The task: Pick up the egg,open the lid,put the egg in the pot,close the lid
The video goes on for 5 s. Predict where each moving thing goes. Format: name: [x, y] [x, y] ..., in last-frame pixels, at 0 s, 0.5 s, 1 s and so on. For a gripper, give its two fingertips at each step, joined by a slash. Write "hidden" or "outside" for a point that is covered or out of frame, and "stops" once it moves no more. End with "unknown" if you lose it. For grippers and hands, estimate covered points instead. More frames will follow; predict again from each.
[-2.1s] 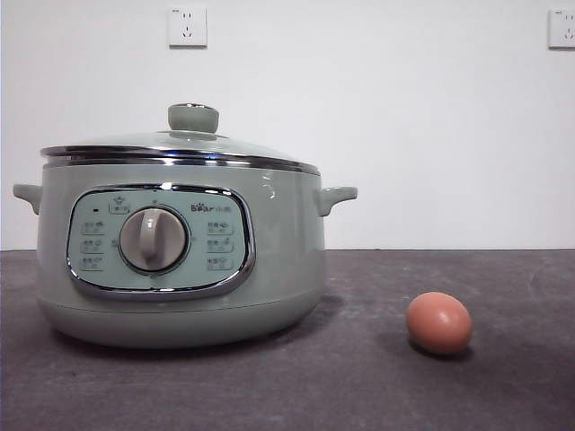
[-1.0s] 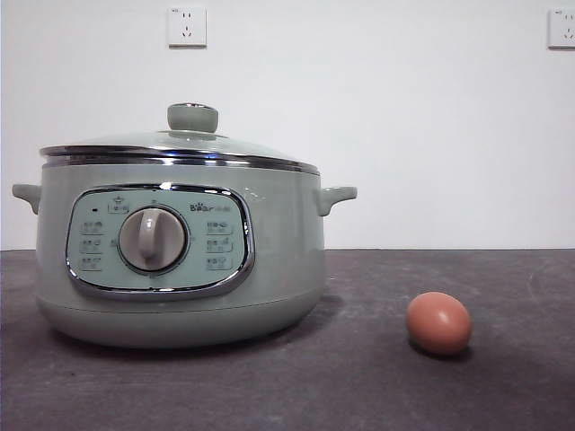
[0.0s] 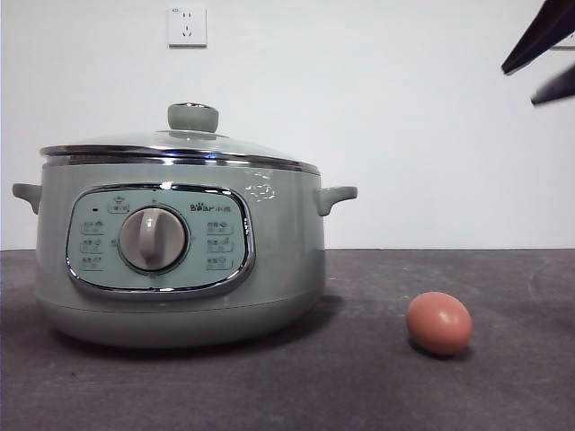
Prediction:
brown egg: [439, 323] [439, 323] [439, 323] [444, 266] [466, 193] [497, 141] [487, 131] [373, 24] [235, 80] hidden hidden
glass pot lid with knob: [181, 144] [181, 144] [181, 144] [181, 144] [181, 144] [181, 144] [181, 144] [129, 3] hidden hidden hidden
right gripper: [505, 73]/[534, 102] [418, 169]/[488, 188] [392, 301]/[472, 305] [405, 274]/[469, 272] [424, 198]/[491, 201] [451, 148]/[522, 153] [442, 136]/[513, 141] [337, 15]/[380, 49] [203, 99]/[250, 118] [185, 217]/[230, 224] [192, 209]/[248, 214]

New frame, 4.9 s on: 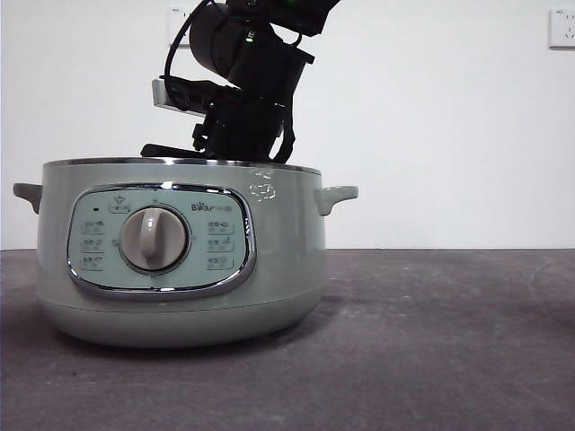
glass pot lid with knob: hidden hidden [148, 67] [178, 103] [192, 139] [187, 144] [181, 146] stops
left gripper: outside outside [153, 34]/[199, 37] [175, 76]/[224, 79] [187, 118]/[238, 121] [180, 126]/[231, 128] [174, 129]/[225, 132] [157, 82]/[214, 74] [136, 23]/[200, 2] outside [29, 40]/[37, 34]
right gripper: [178, 232]/[234, 237] [247, 122]/[306, 123] outside outside outside outside outside outside outside outside [472, 15]/[481, 23]

